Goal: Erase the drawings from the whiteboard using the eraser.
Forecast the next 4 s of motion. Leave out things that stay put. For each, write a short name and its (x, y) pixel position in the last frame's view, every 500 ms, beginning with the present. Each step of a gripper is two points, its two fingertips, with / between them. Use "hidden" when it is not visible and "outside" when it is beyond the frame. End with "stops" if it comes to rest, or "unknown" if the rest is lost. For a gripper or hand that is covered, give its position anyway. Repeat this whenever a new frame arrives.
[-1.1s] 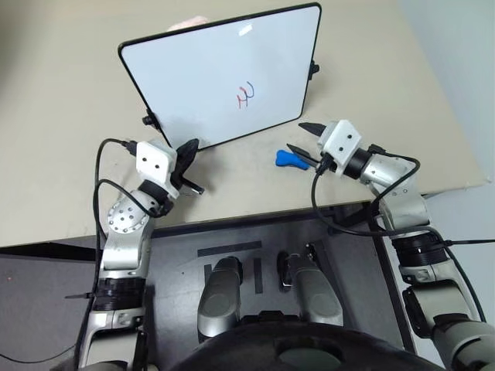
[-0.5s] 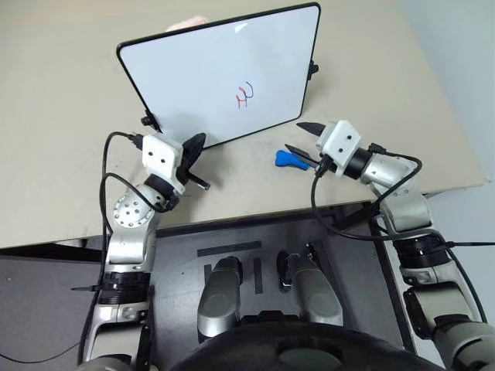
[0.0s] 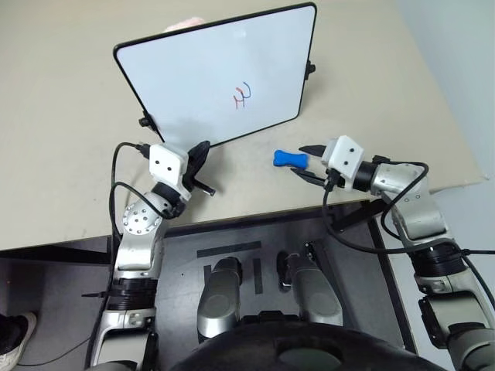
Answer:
blue bone-shaped eraser: (292, 159) (292, 159) (291, 158) (273, 139) (252, 120) (246, 111) (245, 111) (264, 138) (287, 165)
right gripper: (299, 148)/(290, 169) (292, 155)/(285, 175) (289, 160)/(287, 164) (272, 141)/(270, 145) (251, 122)/(249, 127) (246, 113)/(243, 117) (244, 113)/(242, 117) (263, 140)/(261, 144) (287, 166)/(285, 170)

